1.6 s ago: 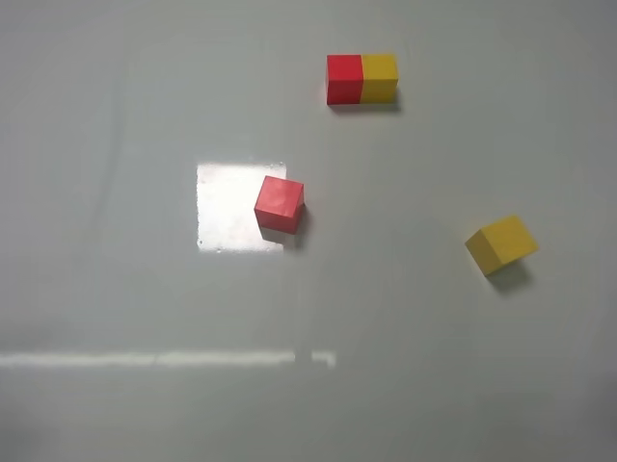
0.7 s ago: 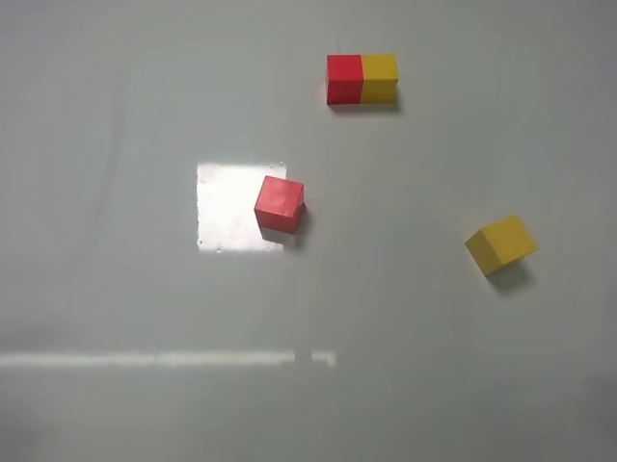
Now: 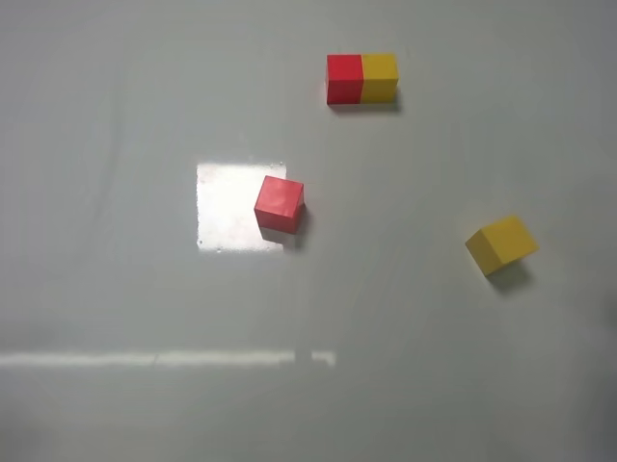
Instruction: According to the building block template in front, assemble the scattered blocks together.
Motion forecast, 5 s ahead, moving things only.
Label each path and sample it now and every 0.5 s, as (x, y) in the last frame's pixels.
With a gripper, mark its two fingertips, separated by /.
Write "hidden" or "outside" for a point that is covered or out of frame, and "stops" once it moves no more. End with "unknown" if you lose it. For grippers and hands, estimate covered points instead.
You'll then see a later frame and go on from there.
yellow cube: (501, 245) hidden hidden hidden hidden hidden hidden (469, 221) (393, 227) (351, 216) (332, 223)
black robot gripper: outside outside outside (506, 310)/(476, 196) (503, 301)/(478, 200) (505, 289)/(484, 210) (493, 267)/(481, 221) (448, 250)/(453, 202) (377, 247)/(392, 205) (338, 231)/(356, 193) (318, 238)/(335, 199)

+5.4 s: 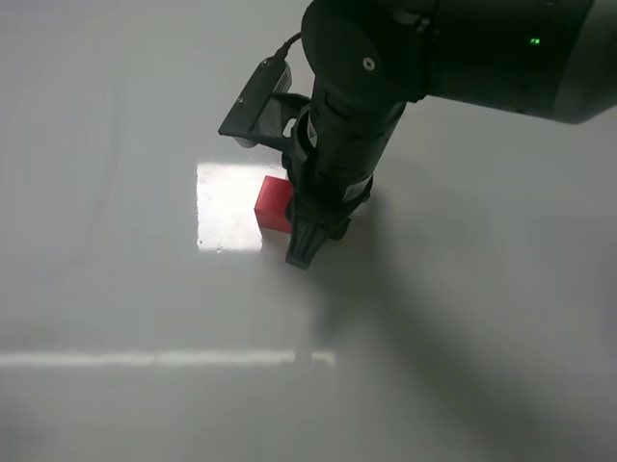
red cube: (280, 204) (276, 204) (272, 206) (270, 206) (271, 206) (286, 204) (307, 201) (342, 196) (356, 209) stops
yellow cube: hidden hidden hidden (308, 219) (310, 220) (325, 215) (347, 207) (382, 197) (396, 209) stops
black robot gripper: (311, 231)/(329, 193) (303, 229)/(322, 191) (294, 233)/(313, 194) (278, 250)/(310, 184) (271, 245)/(304, 183) (291, 236)/(316, 182) (323, 227)/(337, 181) (367, 216)/(371, 177) (380, 229)/(382, 189) (378, 229)/(382, 187) (381, 235)/(386, 174)

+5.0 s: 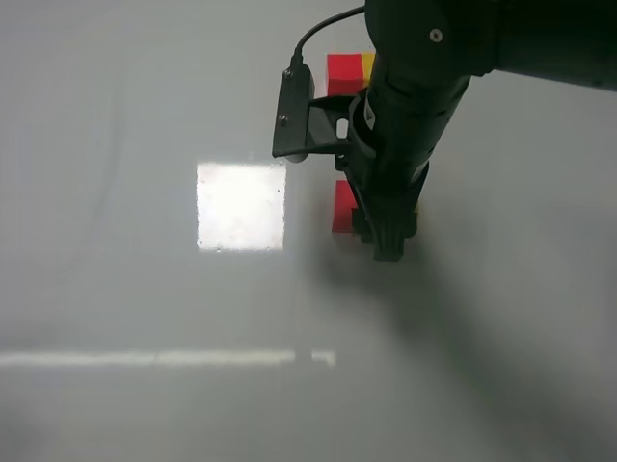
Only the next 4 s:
black robot gripper: (381, 236)/(386, 174) (388, 223)/(389, 175) (388, 222)/(389, 178) (385, 225)/(389, 173) (389, 226)/(396, 160) (440, 152)/(457, 102) outside outside outside

